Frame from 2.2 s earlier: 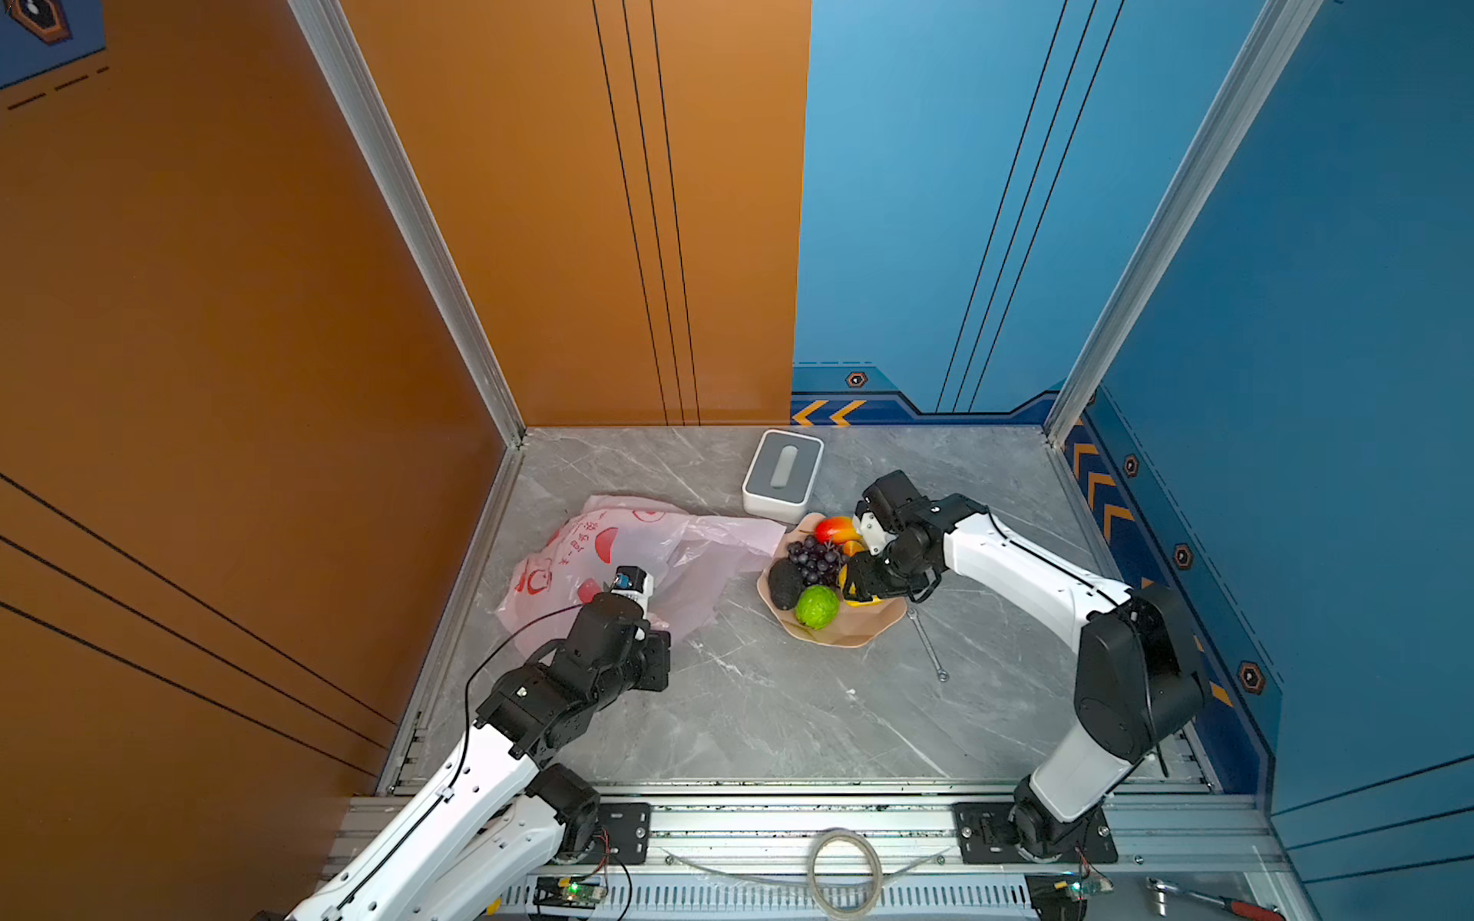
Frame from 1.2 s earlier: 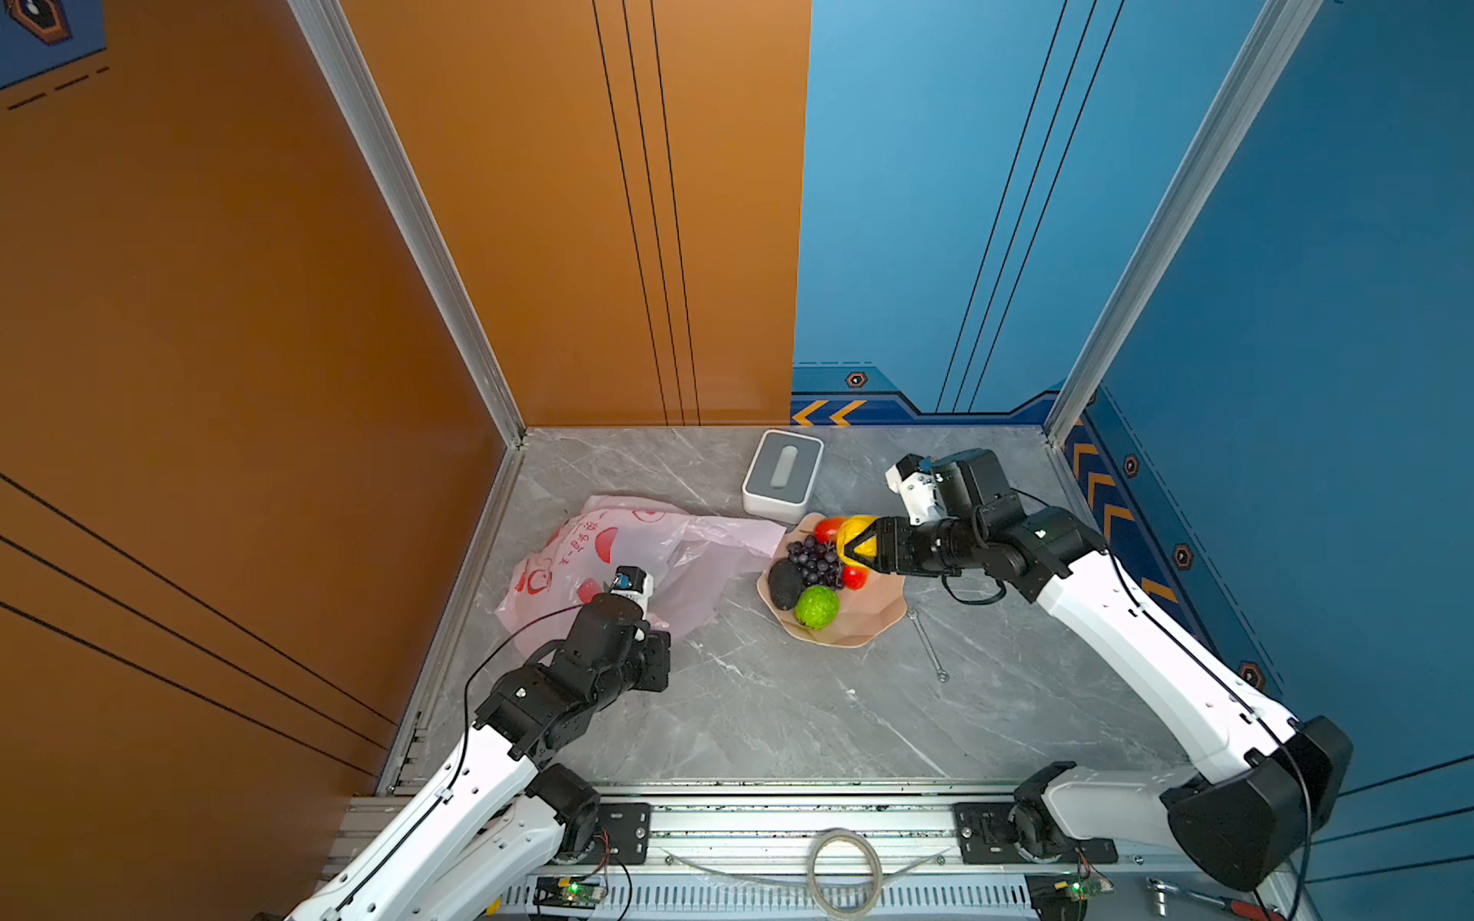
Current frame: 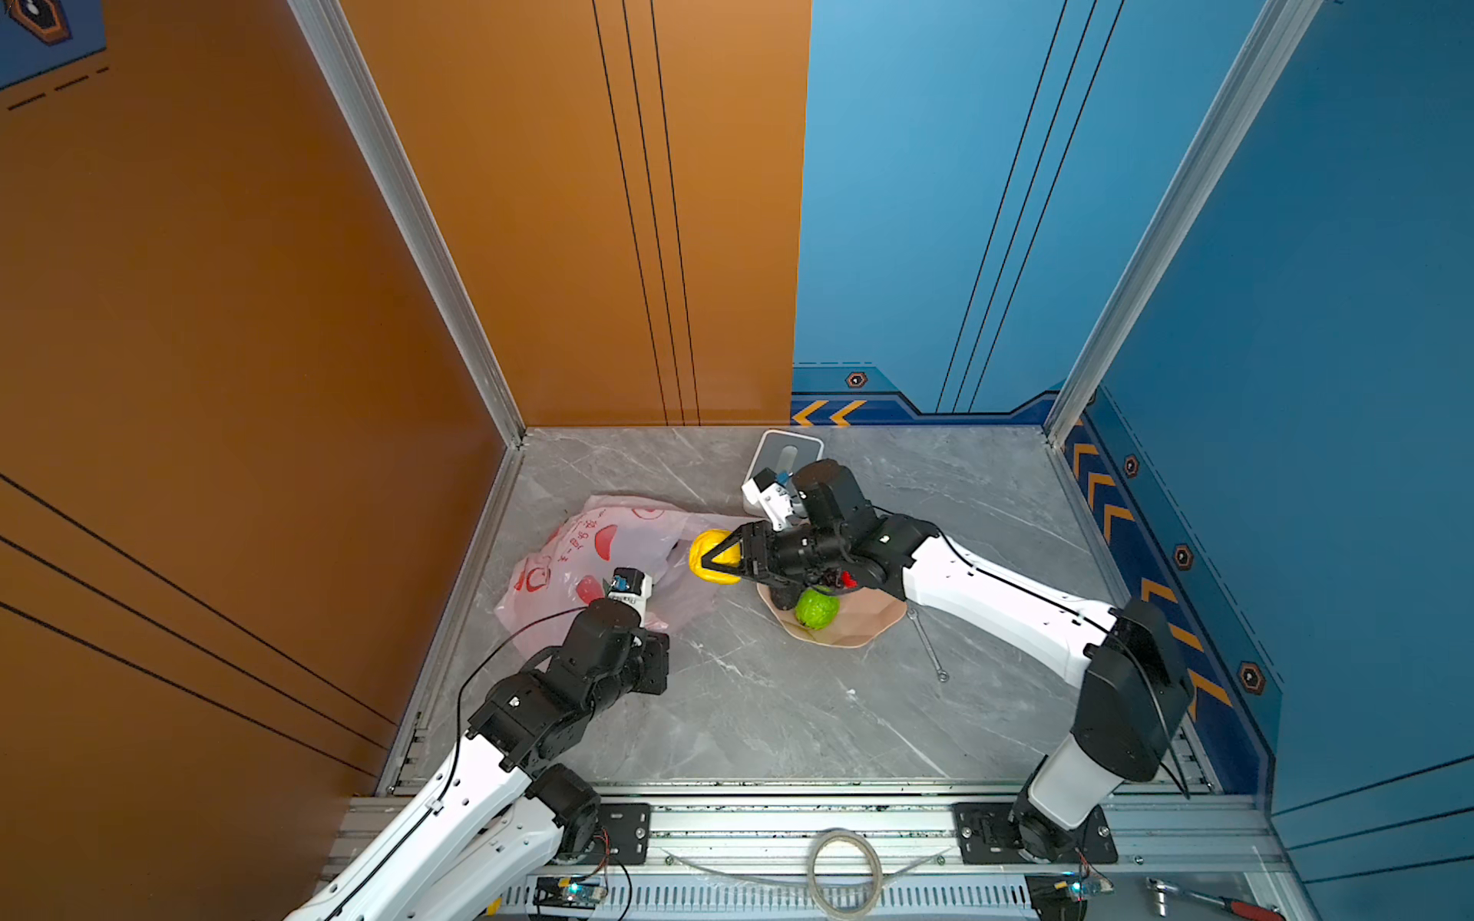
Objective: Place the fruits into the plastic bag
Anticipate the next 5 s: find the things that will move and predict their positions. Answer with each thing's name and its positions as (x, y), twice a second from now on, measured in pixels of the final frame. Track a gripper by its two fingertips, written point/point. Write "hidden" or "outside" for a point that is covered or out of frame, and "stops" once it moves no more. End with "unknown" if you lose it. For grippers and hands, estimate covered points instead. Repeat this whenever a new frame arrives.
yellow fruit: (716, 555) (686, 576) (674, 577) (669, 576) (668, 582) stops
robot's right gripper: (707, 562)/(728, 569) (678, 582)/(702, 586) (660, 583)/(685, 585) (652, 577)/(678, 581) (637, 577)/(683, 584) (639, 573)/(686, 579) (659, 549)/(709, 548) (667, 561)/(716, 561) (751, 583)/(806, 576) (852, 588)/(906, 600) (827, 590)/(875, 604)

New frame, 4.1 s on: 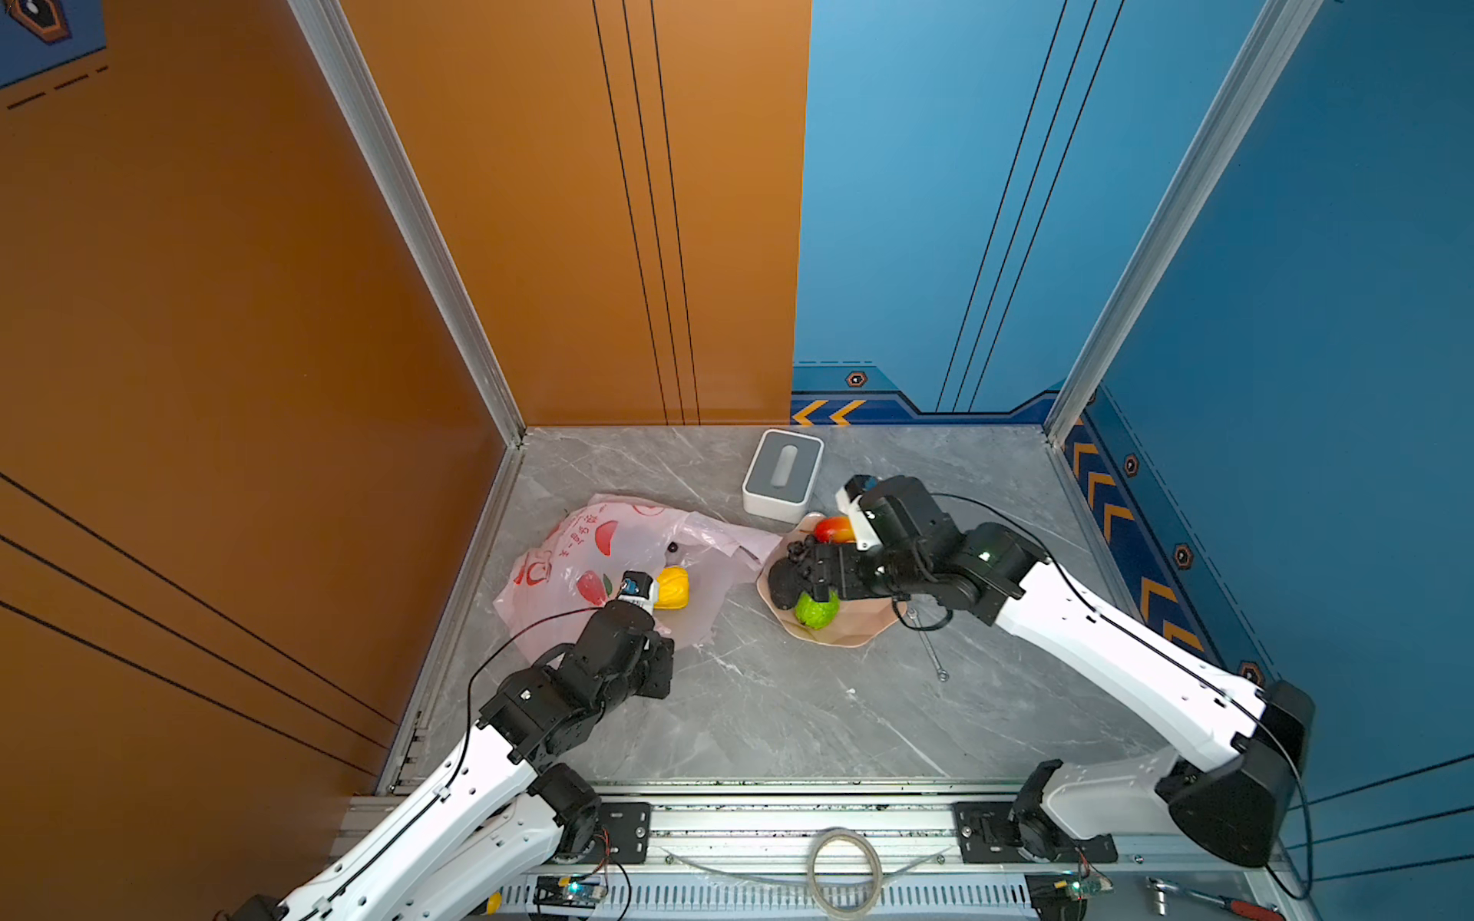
green fruit: (815, 608) (818, 609) (820, 609) (822, 610) (824, 610) (825, 606) (831, 594) (843, 579) (777, 589) (707, 597) (674, 597)
robot's right gripper: (797, 576)/(854, 573) (848, 589)/(900, 602) (821, 594)/(868, 608) (806, 599)/(851, 612) (808, 601)/(842, 612) (811, 601)/(839, 609) (821, 586)/(848, 595) (840, 568)/(863, 579) (757, 583)/(779, 587) (687, 590)/(712, 591) (648, 592)/(673, 592)

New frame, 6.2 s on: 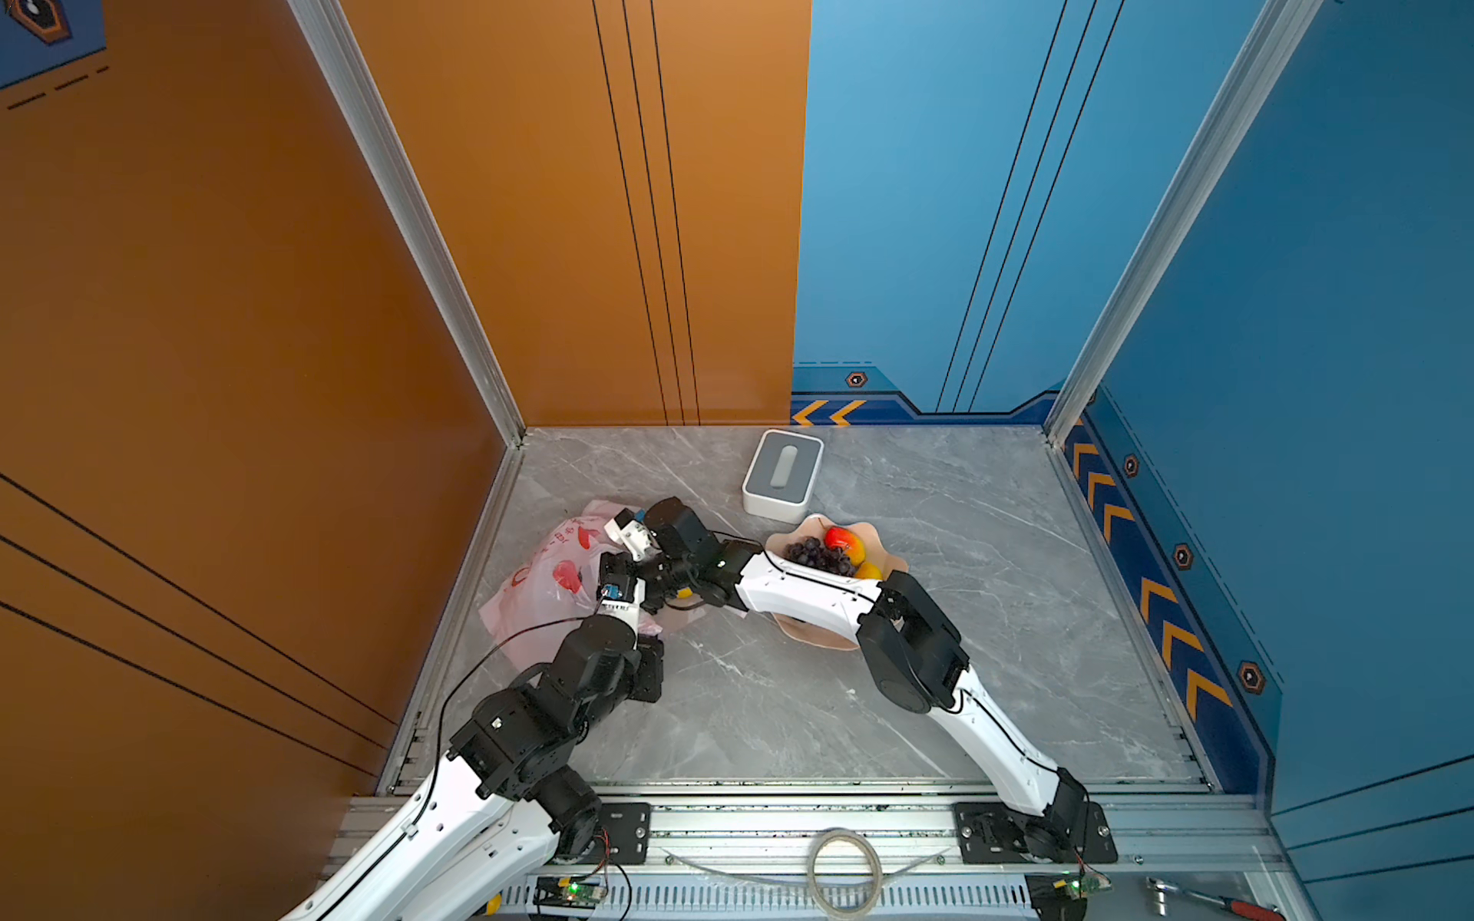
robot's right gripper: (568, 594)/(600, 605) (569, 598)/(602, 608) (615, 614)/(654, 620) (652, 599)/(696, 596) (697, 587)/(750, 575) (819, 546)/(877, 541) (844, 595)/(890, 559) (842, 597)/(885, 560) (845, 604)/(887, 571) stops

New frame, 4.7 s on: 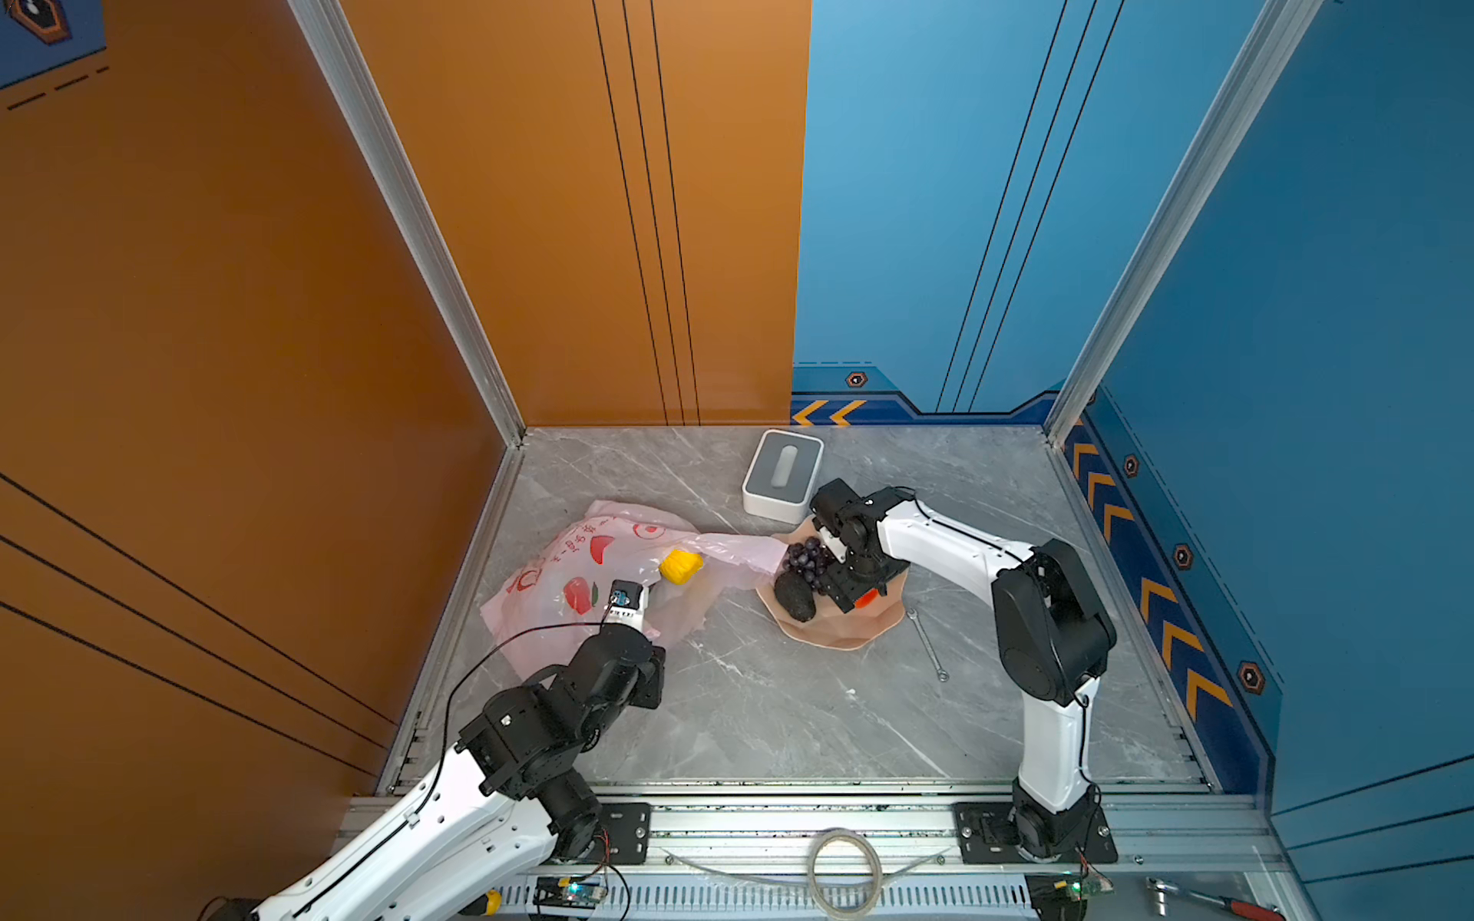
red-orange mango: (864, 592) (864, 592) (866, 574) (862, 567) (804, 576) (711, 610) (668, 595) (659, 596) hidden hidden hidden
robot's right gripper: (843, 602)/(883, 573) (848, 602)/(880, 579) (852, 589)/(884, 568) (852, 574)/(888, 561) (795, 570)/(819, 574) (701, 613)/(721, 619) (658, 595)/(681, 602) (640, 603)/(667, 610) (611, 596)/(642, 603) stops

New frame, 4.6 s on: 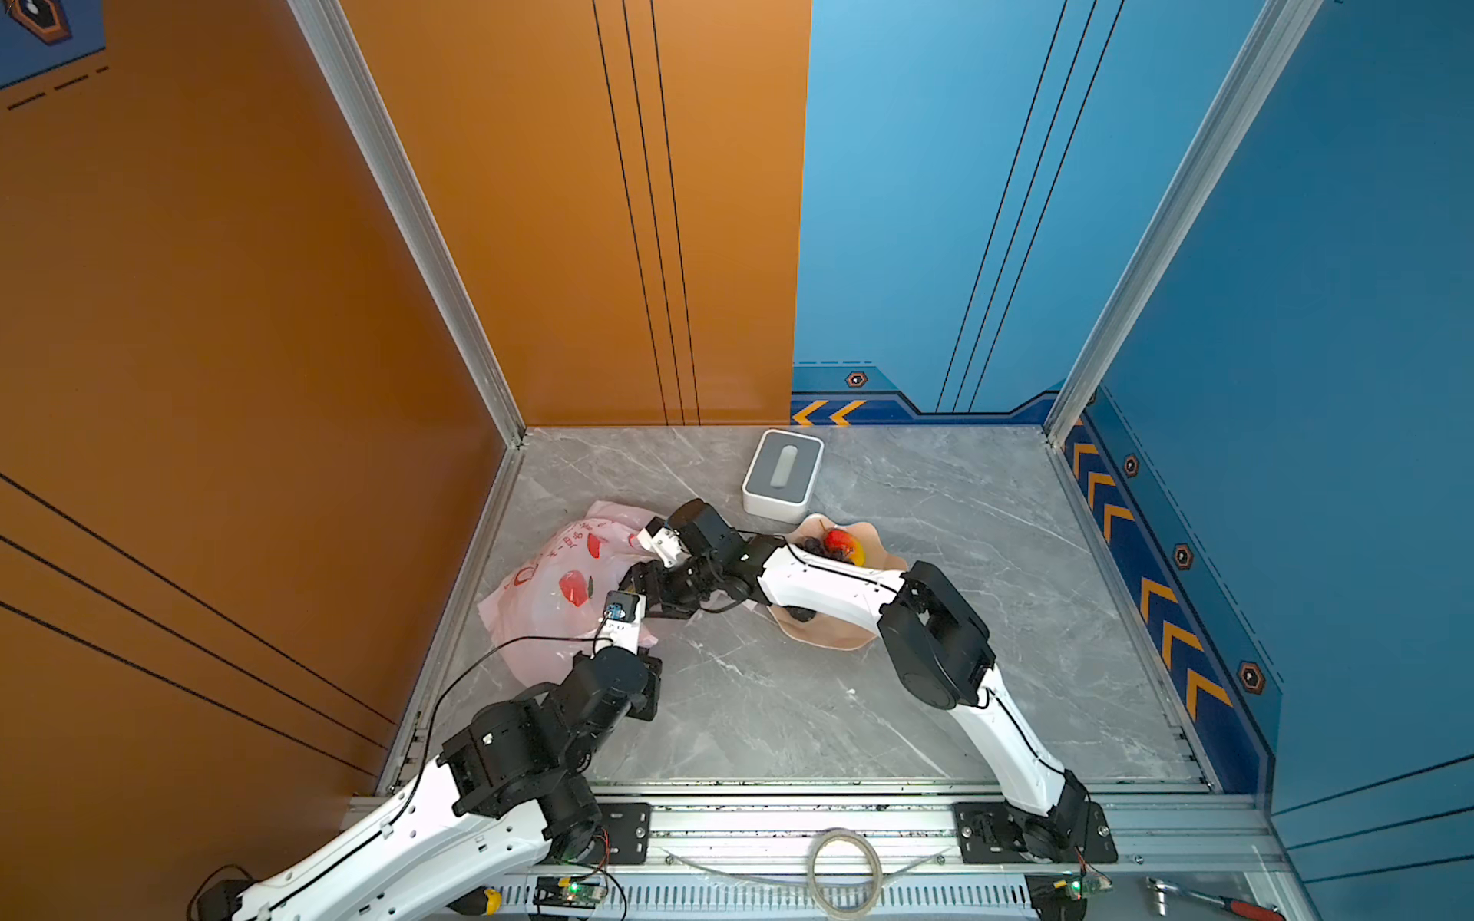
robot's right gripper: (609, 606)/(640, 613) (612, 608)/(644, 615) (661, 600)/(696, 602) (702, 590)/(738, 589) (795, 557)/(834, 565) (799, 572)/(846, 586) (776, 593)/(824, 607) (773, 591)/(819, 602) (782, 594)/(814, 601) (787, 593)/(813, 598) (795, 583)/(823, 589)

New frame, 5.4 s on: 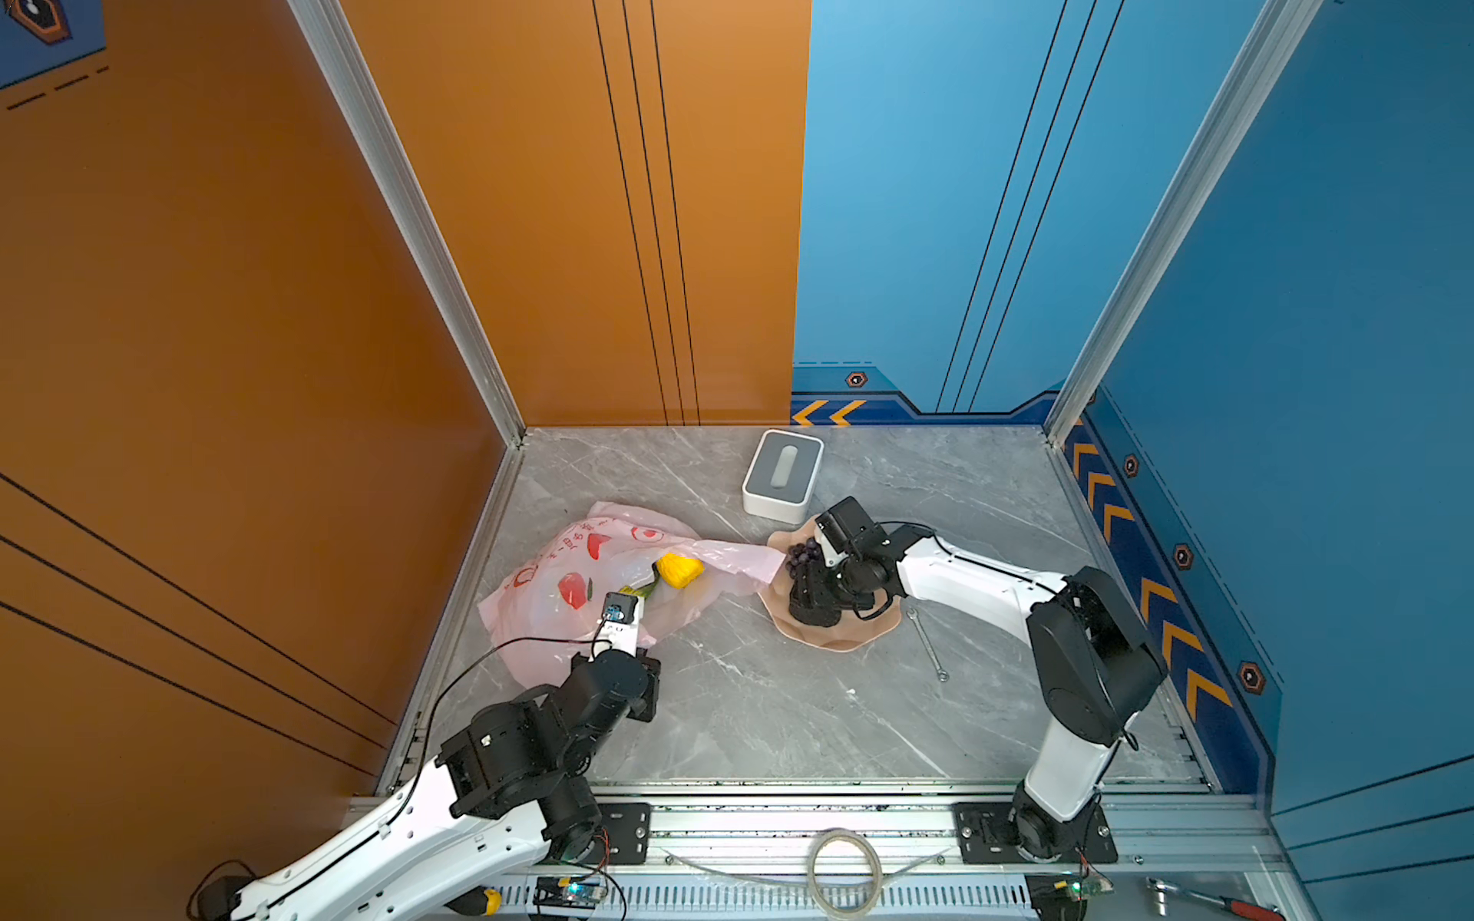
dark avocado: (813, 608) (811, 608) (808, 606) (810, 598) (813, 587) (799, 580) (782, 574) (734, 578) (667, 591) (641, 596) hidden
robot's right gripper: (793, 599)/(832, 600) (783, 618)/(835, 603) (797, 618)/(834, 608) (808, 608)/(828, 604) (812, 598)/(831, 597) (819, 580)/(833, 586) (821, 559)/(833, 565) (735, 594)/(749, 597) (662, 593)/(677, 597) (622, 603)/(638, 608) (599, 612)/(615, 618)

